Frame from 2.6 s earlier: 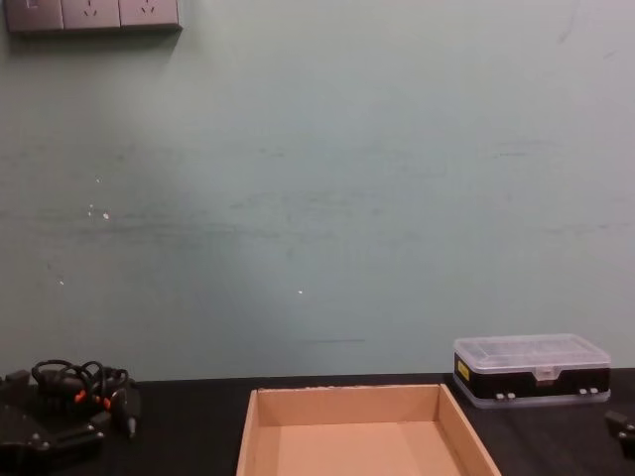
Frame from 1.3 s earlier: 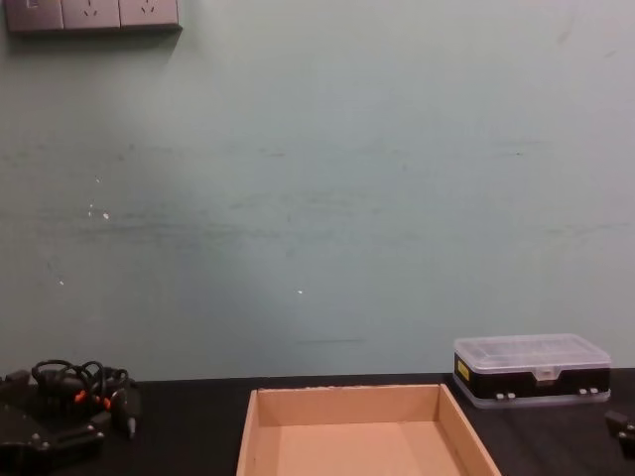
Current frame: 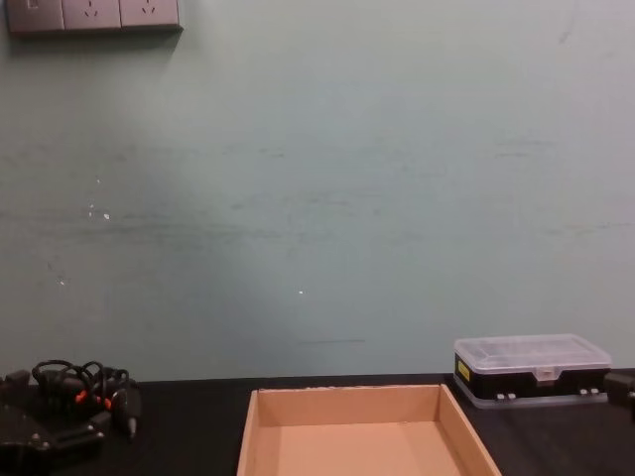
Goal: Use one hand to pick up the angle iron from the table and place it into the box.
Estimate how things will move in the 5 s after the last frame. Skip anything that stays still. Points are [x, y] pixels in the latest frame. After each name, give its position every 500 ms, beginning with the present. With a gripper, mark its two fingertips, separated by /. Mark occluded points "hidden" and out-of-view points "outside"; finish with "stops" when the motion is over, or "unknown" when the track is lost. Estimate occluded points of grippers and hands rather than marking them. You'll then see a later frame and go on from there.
small silver angle bracket: hidden hidden hidden hidden hidden hidden hidden hidden hidden [527, 424] [486, 423]
robot's right gripper: [614, 389]/outside [574, 409]/[625, 364] outside outside outside outside outside outside outside [524, 445]/[528, 438] [466, 375]/[471, 369]

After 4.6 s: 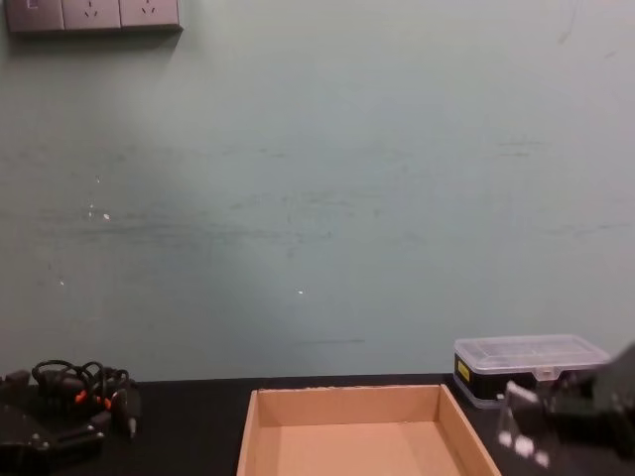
small silver angle bracket: [527, 424] [476, 423] [433, 425] [425, 442] [418, 459] [412, 472] stops
robot's right gripper: [523, 421]/[527, 414] [454, 382]/[459, 377] [418, 424]/[423, 419] [401, 456]/[406, 451] [400, 456]/[421, 433] [435, 411]/[473, 363] outside/[508, 429] outside outside outside outside

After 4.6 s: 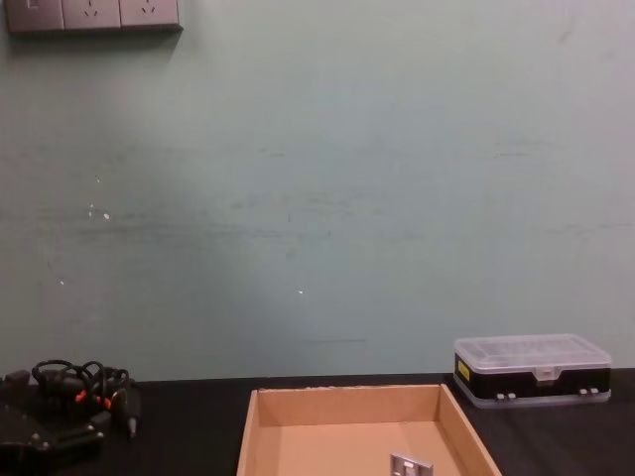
silver angle bracket: hidden hidden hidden hidden hidden hidden hidden [492, 396] [460, 395] [432, 409] [420, 432]
robot's right gripper: outside outside outside outside outside outside outside/[524, 466] [482, 411]/[495, 381] [427, 402]/[442, 378] [392, 414]/[407, 392] [389, 433]/[406, 408]

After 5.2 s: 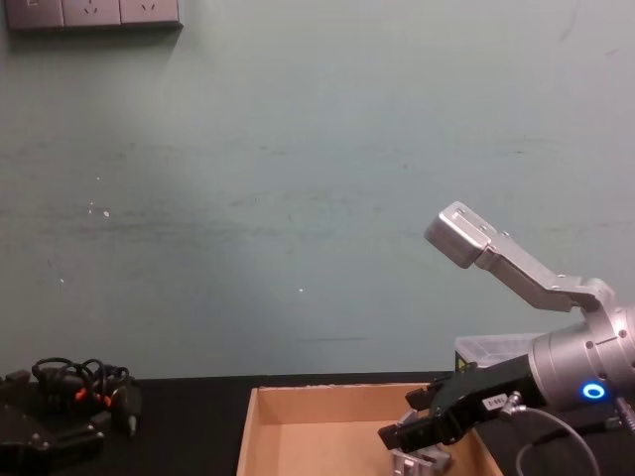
robot's right gripper: [386, 439]/[409, 405] [401, 388]/[441, 344] [417, 363]/[460, 310] [373, 450]/[418, 385] outside outside outside outside outside outside outside

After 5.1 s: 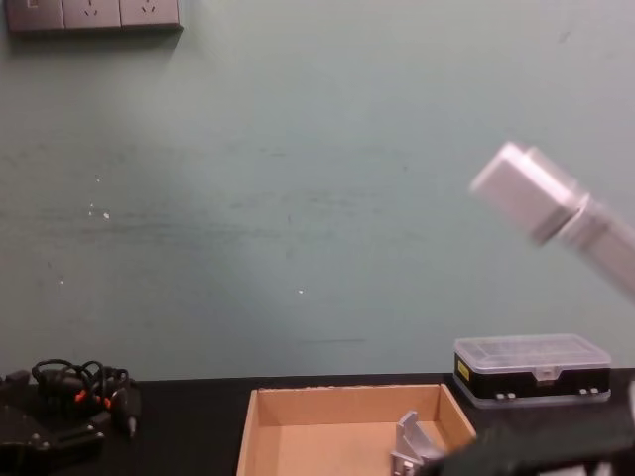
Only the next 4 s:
slotted silver angle bracket: hidden hidden [331, 399] [327, 416] [321, 446] [316, 463] stops
robot's right gripper: outside [392, 356]/[398, 351] [346, 363]/[351, 358] [315, 401]/[320, 397] [309, 430]/[314, 425] [299, 433]/[323, 410] [351, 400]/[400, 357] [476, 385]/[534, 343] [557, 425]/[620, 385]

